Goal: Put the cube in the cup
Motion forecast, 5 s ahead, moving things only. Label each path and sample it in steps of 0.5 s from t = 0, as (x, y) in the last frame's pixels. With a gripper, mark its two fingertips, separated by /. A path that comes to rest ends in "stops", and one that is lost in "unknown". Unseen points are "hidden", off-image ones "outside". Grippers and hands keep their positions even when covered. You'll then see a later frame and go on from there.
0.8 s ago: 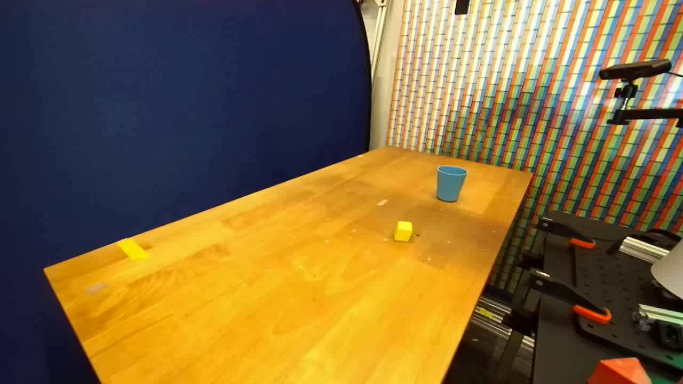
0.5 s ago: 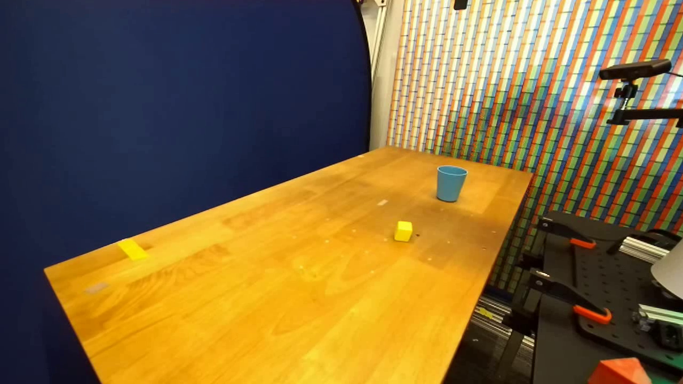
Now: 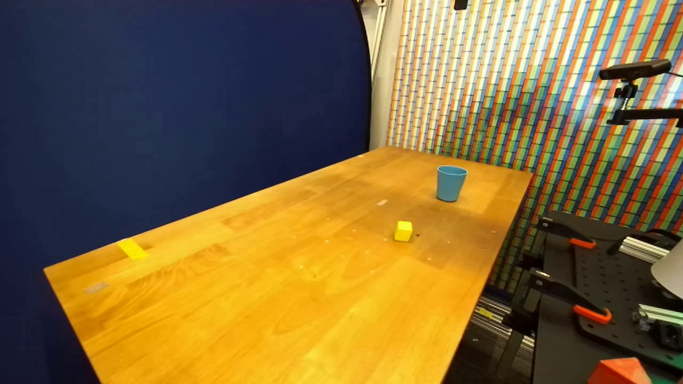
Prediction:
yellow cube: (403, 231) (403, 231) (403, 231) (403, 231) (403, 231) (403, 231) (404, 231) (406, 229) (409, 213) (423, 164) (444, 154)
gripper: (459, 10)/outside (430, 58)/(420, 48) (407, 134)/(393, 140) (411, 159)/(396, 168) (415, 188)/(399, 199) (425, 213)/(408, 228) (416, 218)/(398, 236) (414, 228)/(404, 237) (418, 214)/(405, 220) (432, 165)/(417, 167) (456, 154)/(437, 156)

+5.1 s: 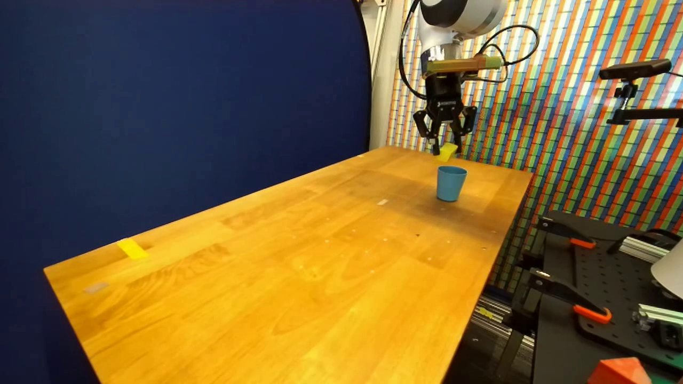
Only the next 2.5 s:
yellow cube: (447, 153) (462, 150) (464, 145) (462, 141) hidden hidden
gripper: (458, 154)/(439, 156) (473, 150)/(454, 153) (475, 146)/(456, 149) (474, 142)/(455, 145) (476, 140)/(450, 144) (473, 133)/(436, 139)

